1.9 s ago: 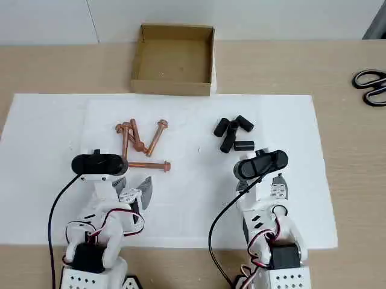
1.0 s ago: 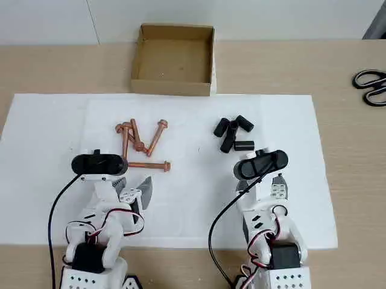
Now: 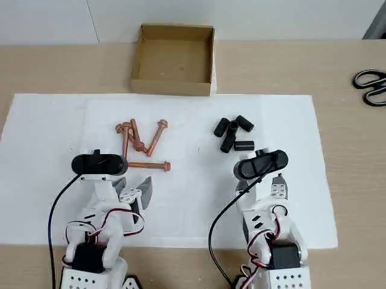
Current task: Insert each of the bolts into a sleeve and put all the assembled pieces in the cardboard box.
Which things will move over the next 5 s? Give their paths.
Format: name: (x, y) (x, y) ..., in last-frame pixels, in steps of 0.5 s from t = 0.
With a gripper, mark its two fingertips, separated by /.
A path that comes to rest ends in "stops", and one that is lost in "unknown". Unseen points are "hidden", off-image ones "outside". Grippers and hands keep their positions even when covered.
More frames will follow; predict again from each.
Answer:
left gripper: (125, 177)/(150, 176) (125, 177)/(150, 176) (125, 177)/(150, 176) (125, 177)/(150, 176) (123, 175)/(148, 175) (112, 167)/(138, 165) (101, 159)/(129, 156) (90, 152)/(119, 148) (83, 149)/(109, 147) stops
right gripper: (242, 179)/(280, 174) (242, 179)/(280, 174) (242, 179)/(280, 174) (242, 179)/(280, 174) (244, 177)/(282, 172) (255, 168)/(290, 163) (265, 159)/(299, 154) (269, 151)/(301, 144) (252, 144)/(276, 130) (241, 150)/(258, 130) (239, 153)/(252, 131)

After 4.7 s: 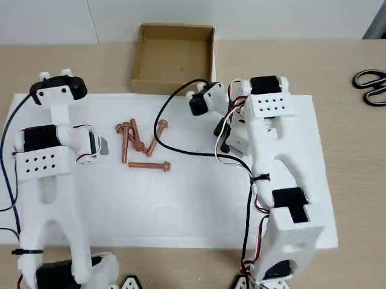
left gripper: (81, 149)/(107, 146) (81, 149)/(107, 146) (81, 149)/(107, 146) (81, 149)/(107, 146) (81, 149)/(107, 146) (81, 149)/(107, 146) (81, 149)/(107, 146) (81, 149)/(107, 146) (86, 146)/(112, 145) (106, 138)/(132, 140) (112, 132)/(134, 133)
right gripper: (240, 152)/(255, 130) (238, 154)/(250, 132) (238, 154)/(250, 133) (238, 154)/(251, 134) (237, 152)/(253, 135) (237, 152)/(252, 138) (238, 153)/(247, 142) (238, 150)/(245, 140) (235, 142)/(243, 133) stops

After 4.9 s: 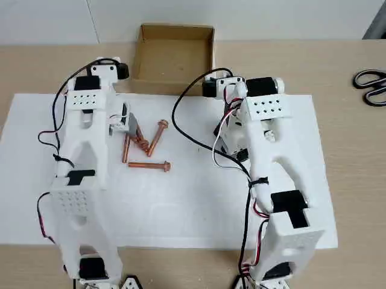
copper bolt: (133, 138) (122, 141) (120, 143) (126, 135) (120, 118) (121, 112) (149, 126) (181, 132) (196, 135) (209, 138) (210, 145)
copper bolt: (127, 142) (108, 155) (97, 163) (98, 164) (98, 164) (98, 164) hidden (98, 164) stops
black sleeve: hidden hidden hidden hidden hidden (249, 150) (235, 166) (217, 174) stops
left gripper: (112, 132)/(136, 132) (112, 133)/(126, 134) (117, 134)/(126, 136) (122, 125)/(132, 127) (115, 109)/(125, 111) (115, 106)/(127, 107) (140, 115)/(154, 113) (169, 118)/(182, 117) (185, 120)/(199, 120) (199, 123)/(212, 124) (201, 132)/(215, 134)
right gripper: (235, 140)/(245, 131) (235, 140)/(245, 131) (235, 140)/(245, 131) (235, 137)/(246, 129) (238, 139)/(251, 132) (240, 152)/(256, 146) (226, 168)/(241, 162) (211, 178)/(224, 171) (209, 176)/(223, 169) stops

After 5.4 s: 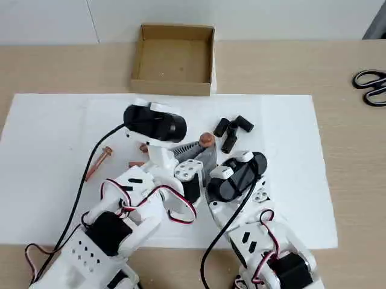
copper bolt: (210, 151) (212, 163) (216, 170) (219, 169) hidden hidden (189, 65) hidden (187, 70) stops
black sleeve: hidden hidden hidden hidden hidden (196, 45) (191, 63) (191, 76) stops
left gripper: (201, 143)/(215, 143) (204, 155)/(220, 161) (190, 156)/(217, 176) (137, 156)/(181, 169) (82, 159)/(127, 165) (55, 166)/(99, 168) (51, 170)/(93, 170) (51, 170)/(93, 170) (50, 170)/(93, 170) (48, 176)/(91, 171) (48, 174)/(91, 169)
right gripper: (207, 176)/(221, 169) (207, 176)/(222, 170) (208, 175)/(223, 169) (224, 165)/(238, 158) (228, 122)/(242, 116) (190, 49)/(203, 45) (185, 66)/(198, 61) (182, 54)/(205, 46) (195, 34)/(221, 27) (224, 64)/(255, 56) (237, 107)/(268, 100)

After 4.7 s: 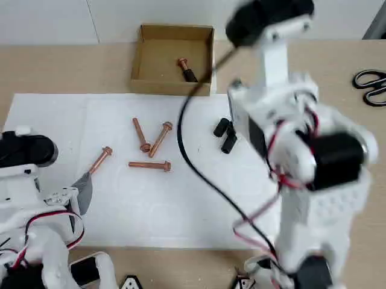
left gripper: (47, 179)/(90, 172) (49, 171)/(92, 167) (55, 166)/(98, 164) (59, 165)/(101, 164) stops
right gripper: (235, 82)/(268, 73) (238, 123)/(267, 117) (227, 130)/(253, 131) (217, 124)/(240, 130) (217, 124)/(238, 132) (225, 125)/(245, 134) (217, 128)/(238, 128) (219, 136)/(237, 125) (217, 143)/(232, 127) (218, 144)/(232, 129) (220, 146)/(229, 135)

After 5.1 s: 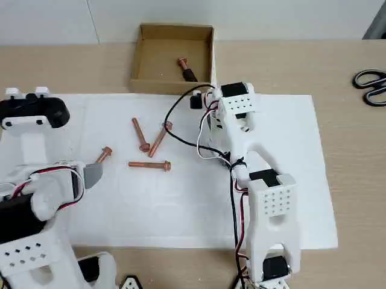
copper bolt: (98, 164) (98, 164) (98, 164) (98, 164) (98, 164) hidden (90, 128) (99, 108) (135, 114) (169, 122) (188, 135)
black sleeve: hidden hidden hidden hidden hidden hidden hidden (214, 118) (210, 145) (208, 166) (211, 166)
left gripper: (59, 165)/(101, 164) (60, 165)/(102, 164) (72, 147)/(111, 151) (76, 144)/(107, 158) (85, 149)/(107, 162) (94, 148)/(103, 154) (89, 122)/(99, 127) (94, 107)/(107, 110) (129, 109)/(143, 110) (161, 113)/(176, 112) (178, 124)/(193, 123)
right gripper: (220, 147)/(229, 136) (218, 141)/(227, 131) (220, 124)/(231, 117) (220, 129)/(231, 122) (220, 129)/(231, 122) (218, 129)/(229, 121) (211, 127)/(223, 119) (206, 125)/(221, 116) (203, 148)/(217, 140) (200, 166)/(215, 160) (201, 167)/(219, 162)

